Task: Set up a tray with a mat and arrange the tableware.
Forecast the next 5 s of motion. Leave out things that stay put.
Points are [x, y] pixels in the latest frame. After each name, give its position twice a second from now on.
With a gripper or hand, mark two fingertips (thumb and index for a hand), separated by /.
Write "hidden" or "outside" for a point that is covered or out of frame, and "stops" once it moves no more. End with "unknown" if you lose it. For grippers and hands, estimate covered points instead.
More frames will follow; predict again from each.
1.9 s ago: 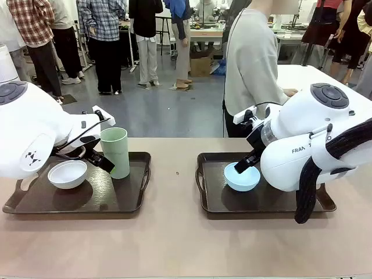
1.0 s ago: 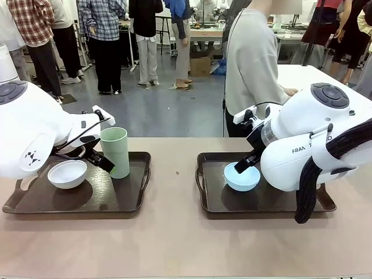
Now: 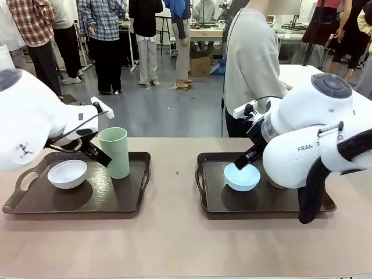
beige cloth mat: hidden hidden [302, 73] [299, 77] [301, 83] [296, 87] [277, 94] [248, 106] [233, 113] [242, 118] [243, 122]
hand on the left: outside outside [317, 71]/[323, 76] [312, 78]/[318, 82] [304, 84]/[309, 88] [294, 85]/[300, 89] [269, 91]/[272, 95] [231, 101]/[231, 106] [213, 105]/[209, 111] [221, 109]/[217, 115] [222, 112]/[217, 118]
hand on the right: outside outside [300, 67]/[309, 65] [298, 71]/[307, 69] [299, 76]/[308, 76] [294, 78]/[303, 79] [276, 85]/[285, 86] [257, 95]/[262, 98] [249, 103]/[255, 108] [261, 108]/[267, 113] [262, 112]/[269, 117]
robot's left gripper: [108, 165]/[88, 151] [86, 172]/[65, 156] [77, 189]/[55, 178] [76, 176]/[53, 168] [34, 140]/[22, 149] outside outside stops
robot's right gripper: [259, 154]/[239, 167] [294, 175]/[267, 190] [315, 187]/[282, 200] [298, 180]/[269, 186] [356, 161]/[339, 143] outside outside outside stops

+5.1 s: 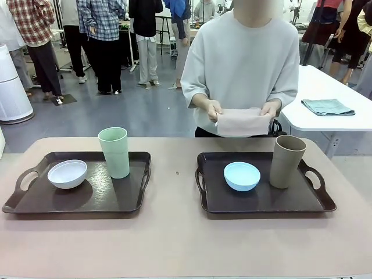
beige cloth mat: [243, 123] [240, 123] [227, 118] [220, 111] [239, 104] [239, 109] [238, 115] [238, 119] [239, 120] [241, 120] [244, 122]
hand on the left: [221, 112]/[217, 119] [219, 112]/[214, 119] [212, 102]/[210, 107] [226, 90]/[226, 94] [239, 87]/[242, 89] [241, 90]/[242, 94] [243, 92]/[241, 100] [244, 95]/[241, 104] [244, 97]/[241, 104] [241, 98]/[238, 104] [223, 99]/[219, 104]
hand on the right: [262, 113]/[269, 117] [259, 113]/[265, 118] [247, 115]/[253, 120] [252, 113]/[251, 119] [254, 97]/[246, 106] [253, 95]/[247, 106] [252, 94]/[248, 107] [251, 93]/[248, 108] [250, 96]/[248, 108] [252, 97]/[250, 108] [269, 98]/[271, 105]
robot's left gripper: outside outside outside outside outside [68, 116]/[48, 133] [141, 127]/[111, 137] [171, 133]/[141, 137] [169, 129]/[138, 134] [187, 127]/[157, 131] [217, 136]/[188, 137]
robot's right gripper: outside outside outside outside outside outside outside [352, 151]/[356, 163] [354, 147]/[358, 159] [339, 136]/[345, 155] [319, 138]/[331, 158]

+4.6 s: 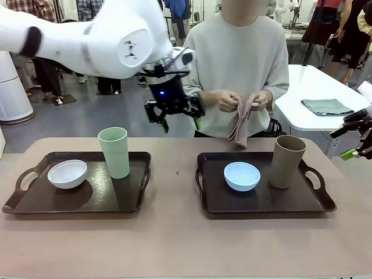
beige cloth mat: [242, 120] [244, 123] [245, 125] [239, 125] [234, 125] [235, 124] [236, 123] [239, 121] [240, 120] [242, 115] [247, 98]
hand on the left: [240, 98]/[238, 103] [219, 99]/[214, 105] [203, 100]/[197, 105] [205, 98]/[202, 104] [208, 96]/[206, 102] [226, 95]/[225, 100] [245, 93]/[244, 98] [245, 93]/[241, 99] [239, 94]/[237, 100] [232, 84]/[230, 91] [239, 57]/[244, 64]
hand on the right: [253, 97]/[251, 108] [273, 98]/[276, 105] [286, 99]/[292, 102] [270, 98]/[271, 103] [253, 98]/[251, 104] [251, 96]/[250, 102] [248, 94]/[250, 99] [251, 93]/[254, 100] [251, 92]/[256, 98] [263, 83]/[266, 89] [264, 56]/[265, 62]
robot's left gripper: [195, 127]/[165, 131] [222, 141]/[193, 141] [235, 151]/[206, 147] [236, 151]/[207, 147] [235, 151]/[207, 147] [235, 158]/[208, 154] [235, 161]/[208, 160] [235, 168]/[208, 167] [233, 170]/[207, 168] [234, 171]/[208, 170] [232, 174]/[215, 173]
robot's right gripper: [334, 137]/[342, 156] [315, 140]/[328, 158] [315, 147]/[328, 162] [315, 146]/[327, 161] [311, 149]/[323, 161] [306, 151]/[317, 164] [299, 156]/[310, 172] [291, 155]/[301, 171] [285, 157]/[295, 174] [279, 158]/[289, 174] [275, 166]/[281, 176]

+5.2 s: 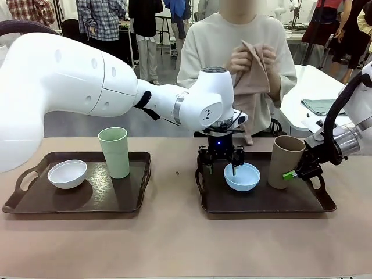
light blue bowl: [242, 176] [242, 176] [240, 175] [238, 173] [245, 134] [246, 116] [248, 119] stops
tall brown cup: [285, 162] [285, 162] [289, 159] [292, 156] [317, 111] [331, 91] stops
beige cloth mat: [249, 92] [245, 104] [248, 102] [251, 99] [250, 96] [245, 101] [248, 138] [261, 163] [270, 185] [266, 193] [266, 192]
hand on the left: [246, 49]/[252, 56] [249, 69]/[251, 73] [224, 64]/[226, 69] [199, 60]/[201, 65] [196, 59]/[198, 65] [195, 57]/[196, 66] [199, 117]/[199, 124] [205, 152]/[207, 162] [208, 177]/[209, 189] [199, 158]/[194, 169] [196, 145]/[193, 154]
hand on the right: [262, 48]/[262, 53] [260, 72]/[258, 76] [287, 69]/[282, 74] [314, 65]/[307, 71] [312, 50]/[303, 56] [307, 63]/[299, 69] [304, 120]/[306, 127] [329, 159]/[336, 164] [344, 185]/[354, 190] [318, 159]/[326, 172] [298, 146]/[304, 154]
robot's left gripper: [225, 175]/[221, 174] [224, 175]/[223, 175] [225, 175]/[223, 174] [221, 173]/[220, 173] [226, 134]/[224, 134] [225, 117]/[224, 117] [227, 120]/[225, 120] stops
robot's right gripper: [276, 170]/[277, 172] [275, 168]/[279, 175] [275, 163]/[284, 177] [281, 157]/[289, 170] [303, 116]/[314, 129] [313, 99]/[326, 113] stops

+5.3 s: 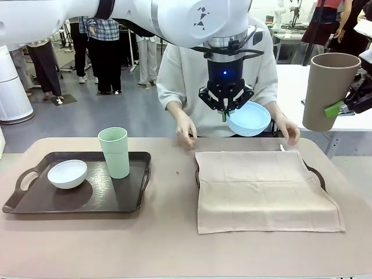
light blue bowl: [248, 119] [248, 119] [245, 129] [239, 148] [235, 158] [233, 163] [233, 167] [236, 169] [238, 171] stops
tall brown cup: [330, 92] [330, 92] [321, 110] [308, 136] [302, 147] [299, 152] [297, 155] [296, 158] stops
hand on the left: [195, 137]/[192, 146] [191, 136]/[189, 142] [189, 141]/[185, 148] [188, 139]/[184, 146] [185, 140]/[181, 147] [181, 141]/[178, 149] [198, 135]/[196, 142] [246, 118]/[247, 123] [293, 102]/[297, 104] [327, 105]/[332, 109] [338, 106]/[342, 111]
hand on the right: [287, 137]/[291, 144] [263, 135]/[265, 142] [264, 140]/[267, 147] [264, 139]/[266, 146] [256, 135]/[258, 142] [246, 130]/[248, 135] [246, 120]/[250, 124] [263, 106]/[269, 107] [280, 91]/[288, 91] [296, 94]/[301, 92] outside
robot's left gripper: [228, 119]/[226, 119] [228, 119]/[226, 119] [225, 127]/[224, 127] [222, 150]/[221, 150] [215, 166]/[213, 166] [214, 167]/[213, 167] [218, 170]/[217, 170] [223, 174]/[221, 174] [235, 169]/[211, 171] [234, 166]/[213, 168] [229, 159]/[205, 161]
robot's right gripper: [312, 99]/[324, 114] [312, 99]/[324, 114] [306, 110]/[318, 125] [294, 140]/[304, 155] [287, 153]/[295, 167] [287, 153]/[295, 167] [285, 161]/[293, 175] [283, 163]/[291, 178] [286, 162]/[294, 179] [300, 158]/[308, 175] [320, 154]/[322, 165]

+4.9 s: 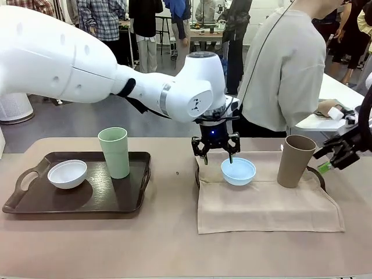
teal cloth mat: [328, 107] [327, 106] [304, 103] [289, 90] [273, 97] [246, 100] [203, 98] [164, 98] [131, 102] [111, 112] [105, 119]
hand on the left: [339, 106]/[343, 110] [336, 107]/[339, 111] [313, 105]/[317, 110] [292, 90]/[297, 94] [262, 92]/[264, 98] [230, 91]/[228, 97] [188, 87]/[186, 92] [154, 85]/[149, 88] [126, 88]/[118, 90] [104, 97]/[96, 97] [94, 105]/[84, 105]
hand on the right: outside outside [292, 92]/[301, 93] [281, 80]/[292, 80] [273, 85]/[281, 87] [257, 88]/[263, 92] [218, 88]/[221, 94] [179, 91]/[179, 97] [147, 98]/[146, 104] [129, 108]/[128, 115] [124, 114]/[125, 120]
robot's left gripper: [231, 161]/[208, 163] [211, 148]/[187, 146] [188, 126]/[160, 123] [177, 115]/[147, 113] [180, 119]/[151, 117] [180, 118]/[151, 116] [180, 118]/[151, 115] [138, 107]/[109, 106] [74, 119]/[46, 124] [37, 130]/[8, 137] [42, 130]/[14, 137]
robot's right gripper: [315, 158]/[319, 171] [343, 136]/[332, 145] [348, 124]/[327, 133] [348, 114]/[326, 123] [345, 118]/[324, 127] [345, 117]/[324, 126] [345, 117]/[324, 126] [368, 115]/[344, 123] outside outside outside

